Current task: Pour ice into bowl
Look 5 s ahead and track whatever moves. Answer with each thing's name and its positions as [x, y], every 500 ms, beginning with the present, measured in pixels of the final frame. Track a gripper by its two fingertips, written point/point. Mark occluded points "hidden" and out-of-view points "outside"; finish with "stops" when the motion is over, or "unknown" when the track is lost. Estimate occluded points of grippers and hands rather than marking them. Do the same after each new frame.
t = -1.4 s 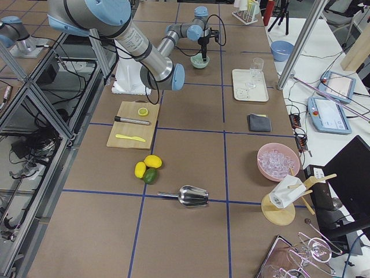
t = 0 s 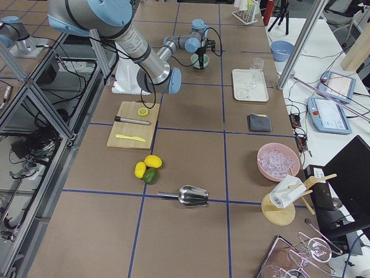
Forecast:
light green bowl: [200, 61] [201, 58] [208, 59] [213, 73] [210, 99] [207, 123] [202, 139] [198, 140] stops
robot's right gripper: [201, 65]/[201, 68] [202, 63]/[202, 64] [210, 62]/[210, 63] [215, 77]/[215, 78] [217, 101]/[217, 101] [209, 134]/[209, 134] [204, 148]/[204, 149] [201, 151]/[201, 152] [198, 151]/[199, 151] [201, 147]/[203, 155] [211, 156]/[214, 172]

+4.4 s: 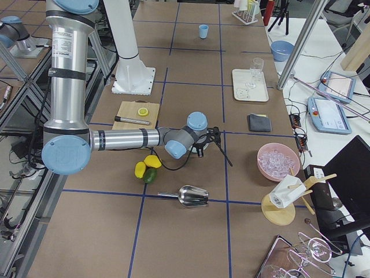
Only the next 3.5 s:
robot's right gripper: [200, 148]/[201, 155] [209, 151]/[212, 167] [207, 171]/[210, 190] [192, 183]/[192, 204] stops

